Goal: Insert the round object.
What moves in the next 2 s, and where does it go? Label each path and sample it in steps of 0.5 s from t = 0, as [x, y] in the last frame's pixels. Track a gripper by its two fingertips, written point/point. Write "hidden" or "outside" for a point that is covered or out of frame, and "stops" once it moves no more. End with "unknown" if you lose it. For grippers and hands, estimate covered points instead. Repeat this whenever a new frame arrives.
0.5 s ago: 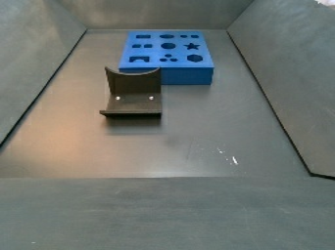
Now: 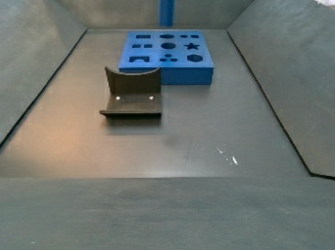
blue round peg: [167, 13] [170, 20] [169, 23] stops
robot gripper: outside outside [160, 1]/[179, 1] [160, 3]/[179, 3] [162, 10]/[182, 11]

